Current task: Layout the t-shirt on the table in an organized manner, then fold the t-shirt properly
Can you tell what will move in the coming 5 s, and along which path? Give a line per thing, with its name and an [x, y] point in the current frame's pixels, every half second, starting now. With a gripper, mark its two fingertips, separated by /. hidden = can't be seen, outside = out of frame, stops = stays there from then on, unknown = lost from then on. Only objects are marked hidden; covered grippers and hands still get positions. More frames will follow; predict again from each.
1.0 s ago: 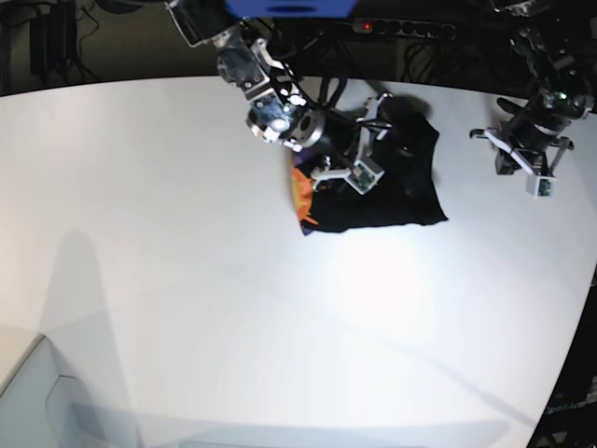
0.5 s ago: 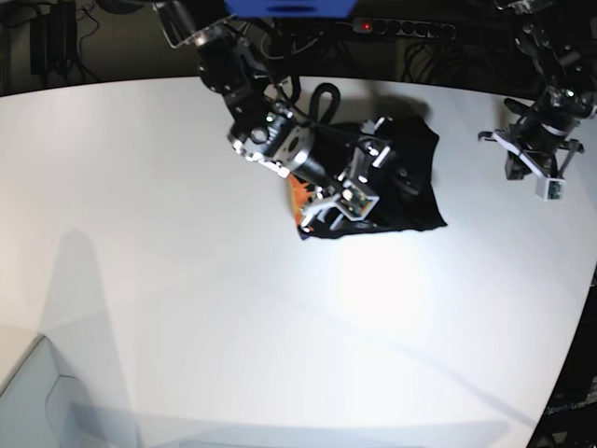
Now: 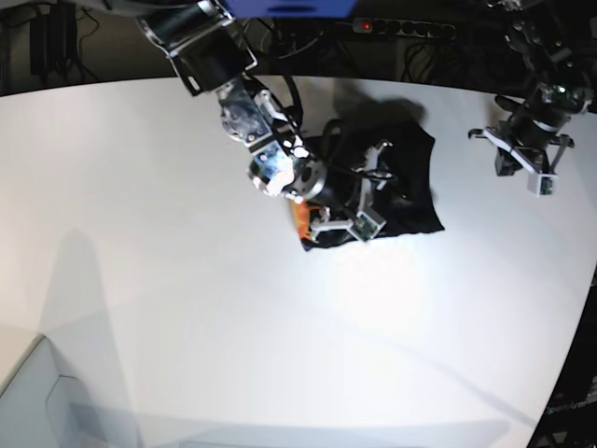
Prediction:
black t-shirt with orange print: [368, 185] [366, 186] [359, 187] [357, 188] [354, 189] [353, 189] [353, 189] [340, 190] [321, 190] [296, 191] [264, 194]
robot's left gripper: [499, 175]/[499, 175] [499, 172]/[498, 172] [494, 202]/[466, 196] [469, 193]/[443, 188] [448, 187]/[420, 185] [433, 194]/[393, 195] [425, 199]/[385, 205] [397, 206]/[359, 214] [357, 206]/[350, 206] [345, 231]/[338, 227] [279, 244]/[275, 237]
robot's right gripper: [411, 200]/[388, 227] [406, 204]/[381, 229] [358, 229]/[328, 251] [328, 224]/[298, 240] [308, 215]/[275, 232] [296, 198]/[264, 214] [292, 194]/[260, 211] [294, 204]/[260, 221] [253, 218]/[217, 232] [197, 207]/[160, 216] [144, 184]/[110, 184]

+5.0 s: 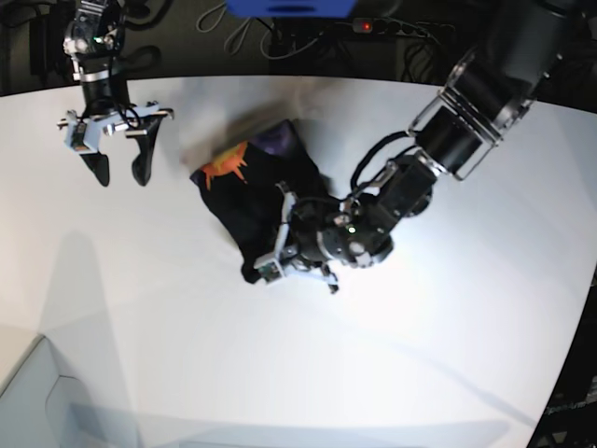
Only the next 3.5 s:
black t-shirt with orange print: [264, 194] [245, 191] [241, 193] [243, 201] stops
robot's left gripper: [279, 244]/[275, 237] [238, 243]/[238, 234] [233, 242]/[234, 222] [221, 307]/[218, 276] [448, 306]/[425, 290] [515, 182]/[515, 182] [473, 66]/[473, 66] [441, 39]/[441, 39]
robot's right gripper: [144, 184]/[110, 184] [149, 159]/[116, 159] [145, 150]/[113, 148] [146, 150]/[114, 148] [154, 152]/[121, 151] [132, 124]/[131, 124] [123, 51]/[122, 50] [172, 24]/[171, 24]

